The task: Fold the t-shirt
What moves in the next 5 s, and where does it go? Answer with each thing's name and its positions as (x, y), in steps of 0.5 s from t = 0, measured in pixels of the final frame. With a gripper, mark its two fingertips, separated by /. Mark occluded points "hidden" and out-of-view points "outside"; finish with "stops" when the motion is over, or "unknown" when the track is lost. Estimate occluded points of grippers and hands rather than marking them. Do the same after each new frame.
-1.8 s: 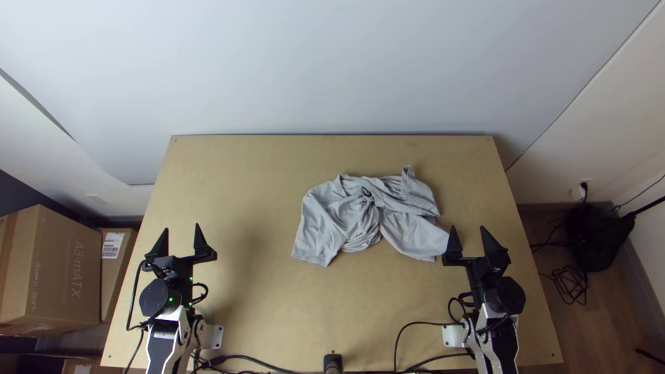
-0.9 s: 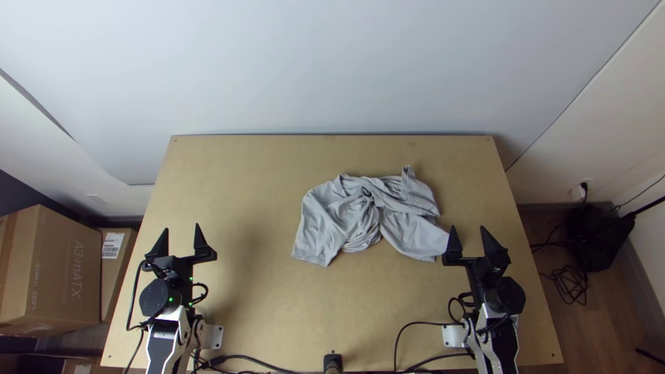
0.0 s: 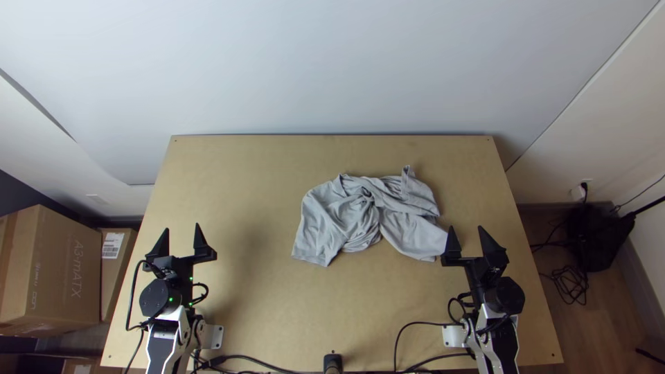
light grey t-shirt: (369, 216) (369, 216) (369, 216) (369, 216) (369, 216) (369, 216) (369, 216) (369, 216) (369, 215) (369, 191) (375, 176)
robot's left gripper: (170, 227)/(204, 223) (167, 223)/(202, 220) (136, 189)/(179, 188) (81, 163)/(132, 155) (74, 193)/(124, 181) (81, 211)/(131, 200) (87, 218)/(135, 207) (93, 223)/(139, 212) (108, 227)/(153, 219) (174, 228)/(209, 237) (234, 231)/(260, 248)
robot's right gripper: (450, 225)/(480, 225) (469, 213)/(505, 213) (470, 148)/(513, 142) (377, 104)/(417, 85) (305, 148)/(333, 129) (297, 173)/(322, 158) (296, 196)/(320, 182) (296, 205)/(318, 191) (298, 202)/(318, 186) (286, 111)/(318, 100) (346, 57)/(387, 54)

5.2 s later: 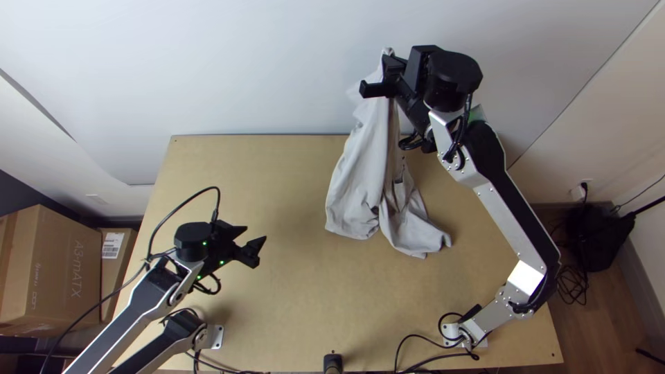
light grey t-shirt: (378, 173) (384, 168) (391, 164) (398, 159) (411, 158) (404, 167) (371, 158) (339, 132) (332, 118) (328, 258) (338, 284)
robot's left gripper: (247, 228)/(272, 242) (291, 233)/(312, 249) (326, 228)/(345, 245) (338, 224)/(358, 239) (341, 218)/(361, 232) (276, 176)/(302, 183) (188, 128)/(222, 126) (106, 72)/(154, 66) (24, 73)/(77, 59) outside (159, 201)/(194, 199)
robot's right gripper: (362, 53)/(404, 51) (384, 34)/(428, 33) (405, 19)/(450, 21) (412, 15)/(457, 18) (442, 9)/(491, 15) (484, 52)/(531, 60) (485, 84)/(529, 87) (491, 43)/(524, 46) (570, 28)/(610, 23) outside (461, 161)/(485, 160)

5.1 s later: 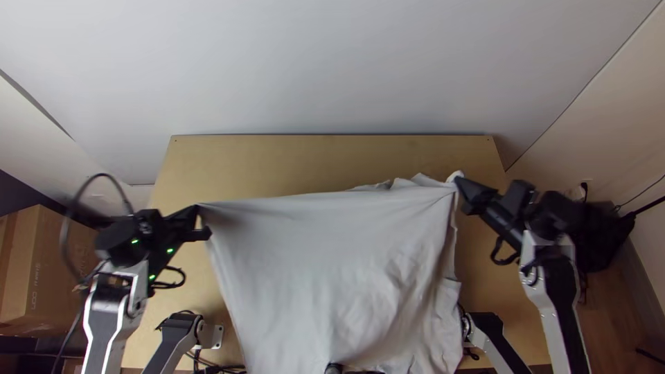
light grey t-shirt: (341, 282) (339, 268) (335, 231) (335, 213) stops
robot's left gripper: (183, 206)/(215, 205) (217, 183)/(241, 180) (225, 149)/(247, 145) (228, 133)/(251, 128) (201, 122)/(226, 114) (180, 152)/(209, 142) (171, 210)/(204, 206) (172, 210)/(205, 208) (175, 207)/(208, 207) (196, 255)/(224, 269) (222, 278)/(242, 297)
robot's right gripper: (444, 174)/(466, 175) (415, 165)/(436, 170) (403, 139)/(424, 144) (406, 123)/(427, 128) (457, 115)/(481, 129) (473, 194)/(495, 210) (432, 250)/(456, 265) (420, 270)/(446, 283) (412, 278)/(438, 288) (411, 280)/(438, 286) (410, 274)/(437, 280)

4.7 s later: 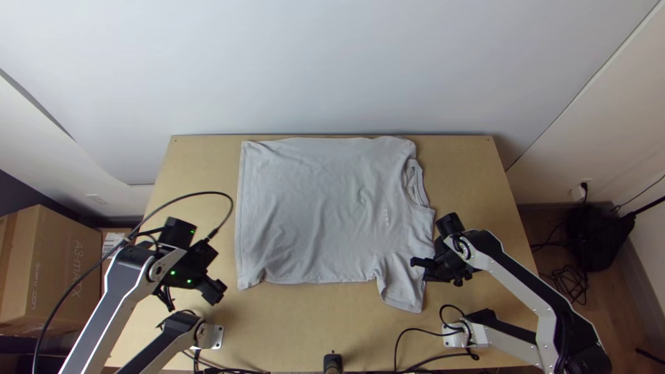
light grey t-shirt: (335, 214) (335, 214) (335, 214) (334, 207) (333, 200) (331, 175) (329, 146) (328, 117) (324, 187) (320, 283) (323, 268)
robot's left gripper: (207, 273)/(229, 293) (226, 276)/(247, 294) (233, 275)/(253, 291) (236, 274)/(255, 292) (214, 246)/(239, 255) (189, 185)/(220, 191) (134, 114)/(173, 113) (42, 88)/(96, 83) outside (159, 190)/(195, 191) (205, 184)/(231, 183)
robot's right gripper: (410, 275)/(437, 281) (410, 273)/(437, 279) (411, 271)/(438, 278) (413, 267)/(440, 275) (426, 242)/(454, 251) (428, 167)/(457, 173) (454, 64)/(489, 69) outside/(550, 4) outside (442, 151)/(470, 152) (408, 164)/(430, 169)

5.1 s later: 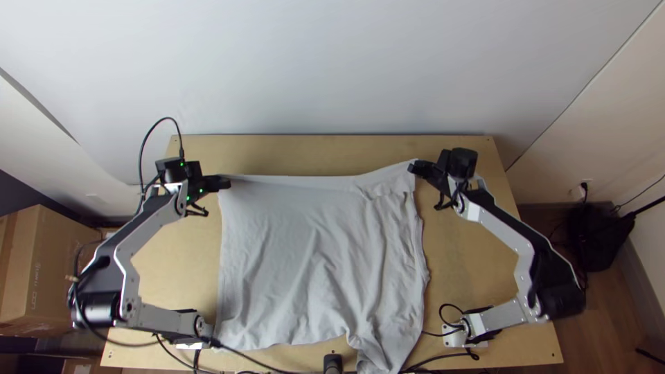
light grey t-shirt: (324, 263) (324, 239) (325, 226) (325, 227) (326, 232) (326, 237) stops
robot's left gripper: (207, 177)/(232, 176) (218, 159)/(241, 157) (222, 150)/(244, 147) (222, 153)/(244, 148) (221, 173)/(244, 168) (218, 193)/(242, 189) (216, 206)/(240, 203) (204, 212)/(227, 207) (187, 207)/(212, 202) (183, 202)/(209, 197) (180, 202)/(207, 197)
robot's right gripper: (406, 156)/(428, 163) (399, 136)/(420, 143) (396, 125)/(417, 132) (400, 132)/(422, 142) (406, 146)/(429, 156) (405, 170)/(429, 178) (406, 193)/(430, 201) (420, 191)/(444, 201) (430, 230)/(457, 239) (406, 287)/(435, 288) (392, 299)/(420, 299)

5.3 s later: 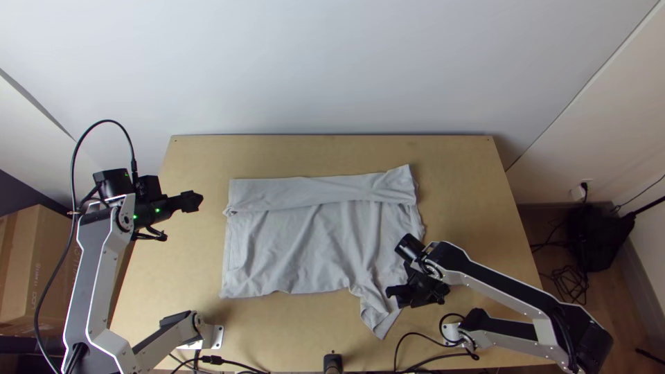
light grey t-shirt: (326, 240) (326, 240) (326, 240) (325, 237) (325, 236) (325, 235) (326, 228) (326, 220) (326, 212) (325, 208) (324, 205)
robot's left gripper: (179, 202)/(206, 197) (185, 213)/(211, 209) (191, 255)/(219, 264) (201, 284)/(224, 300) (209, 288)/(232, 303) (213, 287)/(235, 303) (202, 276)/(226, 290) (202, 249)/(228, 261) (205, 213)/(232, 222) (209, 186)/(235, 193) (214, 182)/(239, 186)
robot's right gripper: (389, 306)/(418, 304) (383, 313)/(411, 309) (382, 313)/(409, 308) (385, 297)/(414, 294) (386, 286)/(415, 284) (391, 280)/(419, 278) (418, 258)/(446, 263) (420, 242)/(447, 246) (412, 213)/(439, 217) (404, 184)/(429, 189) (395, 173)/(419, 179)

